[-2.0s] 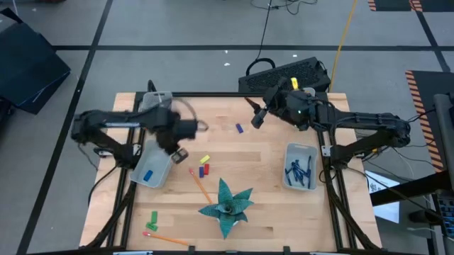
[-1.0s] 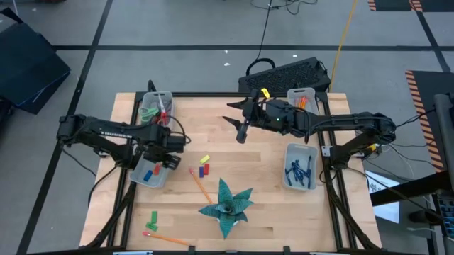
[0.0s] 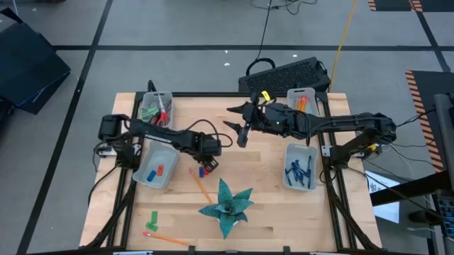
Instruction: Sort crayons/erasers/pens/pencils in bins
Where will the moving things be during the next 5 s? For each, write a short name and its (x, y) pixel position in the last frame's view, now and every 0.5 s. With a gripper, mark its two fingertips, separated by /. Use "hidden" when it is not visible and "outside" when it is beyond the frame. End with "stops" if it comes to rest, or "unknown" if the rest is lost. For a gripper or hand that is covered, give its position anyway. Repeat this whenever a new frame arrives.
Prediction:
robot's left gripper: (202, 153)/(208, 159) (204, 157)/(209, 163) (205, 158)/(207, 159) (185, 153)/(187, 154) (163, 159)/(165, 160) (157, 161)/(165, 166) (175, 136)/(183, 140) (177, 119)/(184, 123) (197, 117)/(203, 121) (202, 124)/(206, 126) (221, 123)/(223, 120)
robot's right gripper: (223, 120)/(227, 109) (223, 125)/(227, 114) (223, 125)/(227, 114) (224, 124)/(227, 112) (225, 121)/(229, 111) (230, 125)/(234, 115) (236, 126)/(242, 120) (237, 129)/(244, 124) (244, 132)/(248, 129) (240, 128)/(241, 125) (231, 124)/(232, 121)

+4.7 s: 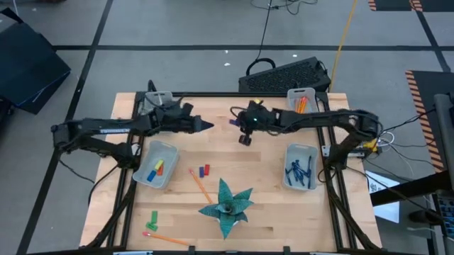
purple eraser: (234, 123) (234, 121) (234, 119) (234, 118) hidden hidden hidden (155, 160) stops
robot's left gripper: (210, 126)/(213, 125) (227, 122)/(229, 119) (231, 121)/(232, 119) (230, 117)/(231, 117) (198, 142)/(198, 142) (158, 159)/(158, 159) (156, 158)/(159, 159) (177, 146)/(183, 148) (200, 157)/(207, 159) (203, 164)/(212, 167) (205, 167)/(213, 169)
robot's right gripper: (235, 123)/(236, 120) (232, 123)/(232, 120) (231, 122)/(231, 118) (230, 123)/(233, 115) (236, 115)/(242, 102) (238, 125)/(242, 113) (243, 147)/(245, 135) (242, 138)/(246, 126) (242, 139)/(247, 128) (245, 141)/(250, 130) (247, 141)/(251, 130)

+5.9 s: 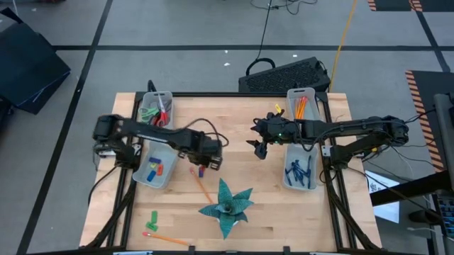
red eraser: (204, 166) (170, 160) (159, 159) stops
purple eraser: (201, 172) (201, 172) (201, 172) (201, 172) (201, 172) (201, 172) (202, 173) (203, 174) (194, 165) hidden hidden
robot's left gripper: (204, 163)/(207, 164) (156, 151)/(159, 152) (159, 156)/(163, 157) (167, 152)/(174, 154) (199, 161)/(203, 162) (197, 168)/(206, 170) (200, 171)/(206, 173) (204, 171)/(206, 172) (195, 163)/(198, 164) (158, 153)/(161, 153) (159, 158)/(165, 160)

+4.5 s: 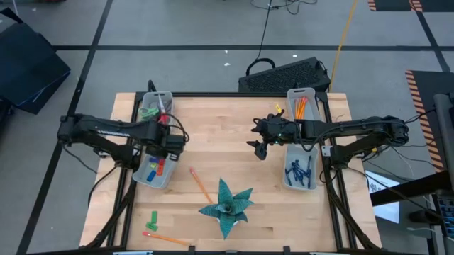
robot's left gripper: (158, 153)/(161, 153) (159, 158)/(165, 160) (169, 166)/(177, 168) (154, 216)/(163, 218) (151, 215)/(160, 217) (150, 216)/(159, 218) (156, 215)/(157, 216) (163, 218)/(163, 218) (157, 210)/(163, 214) (163, 219)/(167, 223) (163, 219)/(166, 223)
robot's right gripper: (246, 142)/(251, 131) (246, 141)/(251, 131) (246, 141)/(251, 130) (248, 143)/(252, 131) (251, 155)/(254, 144) (247, 152)/(252, 142) (247, 151)/(251, 141) (247, 151)/(251, 141) (247, 150)/(251, 140) stops

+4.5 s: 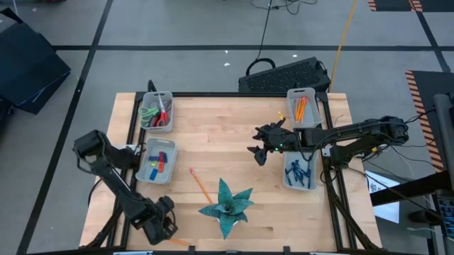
robot's left gripper: (163, 219)/(167, 223) (163, 219)/(166, 223) (162, 219)/(165, 222) (154, 222)/(159, 225) (152, 218)/(156, 220) (153, 211)/(157, 213) (156, 210)/(159, 213) (157, 212)/(160, 215) (171, 170)/(174, 172) (156, 159)/(159, 161) (158, 159)/(163, 162)

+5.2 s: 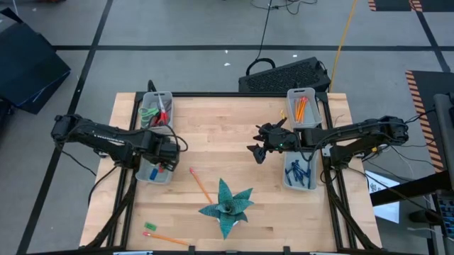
green printed eraser: (150, 227) hidden hidden hidden hidden hidden hidden hidden hidden (161, 165) (161, 165)
robot's left gripper: (157, 159)/(165, 163) (171, 188)/(173, 195) (159, 222)/(156, 230) (150, 221)/(146, 231) (146, 223)/(144, 229) (149, 226)/(146, 231) (146, 218)/(146, 219) (158, 174)/(159, 175) (158, 160)/(158, 161) (158, 158)/(164, 164) (174, 125)/(184, 132)
robot's right gripper: (246, 147)/(253, 138) (247, 150)/(252, 140) (247, 150)/(252, 140) (248, 151)/(253, 142) (250, 152)/(255, 142) (252, 153)/(257, 143) (258, 160)/(262, 149) (249, 165)/(251, 152) (248, 170)/(250, 157) (249, 174)/(252, 162) (230, 164)/(236, 154)

